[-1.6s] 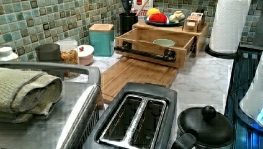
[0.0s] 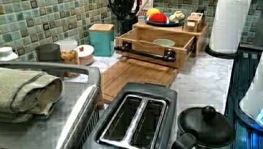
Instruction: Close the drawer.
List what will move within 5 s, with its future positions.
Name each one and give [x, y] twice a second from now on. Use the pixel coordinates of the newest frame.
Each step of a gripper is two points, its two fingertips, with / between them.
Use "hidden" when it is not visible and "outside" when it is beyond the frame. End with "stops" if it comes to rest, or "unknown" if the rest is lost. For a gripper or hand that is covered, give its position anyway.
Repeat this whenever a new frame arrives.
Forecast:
wooden drawer with black handle: [155, 47] [155, 47] [155, 47] [155, 47] [155, 46] [156, 46] [160, 42] [165, 39] [168, 36] stops
black robot gripper: [123, 34]/[125, 32] [120, 43]/[123, 41] [124, 53]/[127, 50] [131, 62]/[133, 59] [136, 66]/[139, 64] [141, 65]/[143, 62] [146, 60]/[148, 58] [151, 54]/[153, 52] [157, 49]/[159, 47] [156, 50]/[157, 48] [154, 50]/[156, 48]

